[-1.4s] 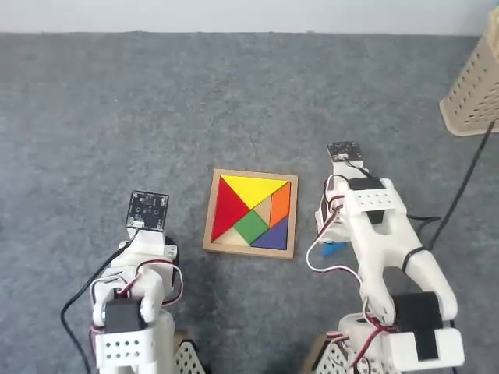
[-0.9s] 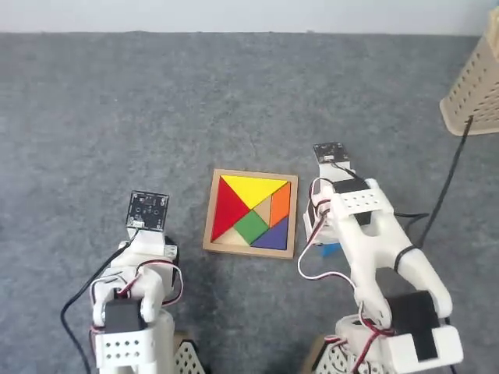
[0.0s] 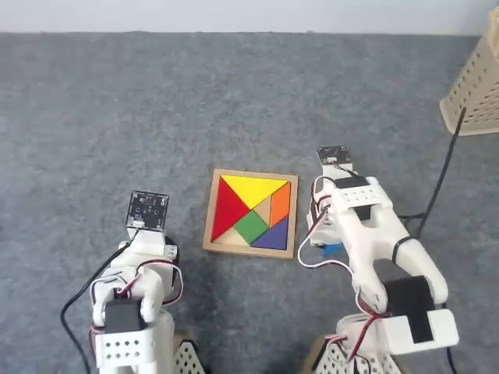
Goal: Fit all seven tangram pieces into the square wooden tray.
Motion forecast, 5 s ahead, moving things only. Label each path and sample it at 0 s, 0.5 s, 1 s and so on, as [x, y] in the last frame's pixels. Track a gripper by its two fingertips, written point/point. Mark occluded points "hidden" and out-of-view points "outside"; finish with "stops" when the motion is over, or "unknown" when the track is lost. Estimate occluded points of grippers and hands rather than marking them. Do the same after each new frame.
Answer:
small blue triangle: [332, 245] [326, 243] [319, 241] [310, 242] hidden hidden hidden hidden hidden [231, 238] [231, 238]
right gripper: [325, 242]/[339, 239] [319, 240]/[333, 237] [312, 239]/[326, 235] [293, 240]/[305, 233] [265, 238]/[275, 228] [244, 239]/[250, 227] [237, 241]/[242, 229] [230, 243]/[235, 231] [234, 236]/[240, 223] [260, 239]/[268, 225] [319, 256]/[327, 245]

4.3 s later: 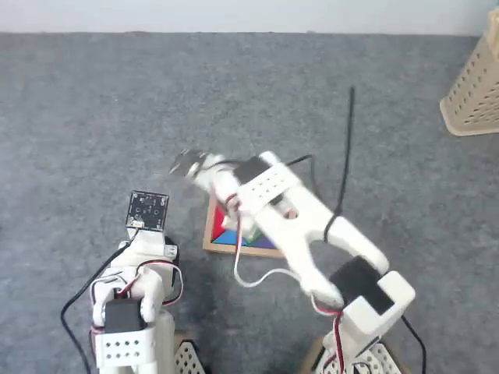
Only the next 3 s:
right gripper: [237, 231]/[245, 217] [296, 249]/[304, 237] [346, 263]/[355, 257] [373, 267]/[380, 265] stops

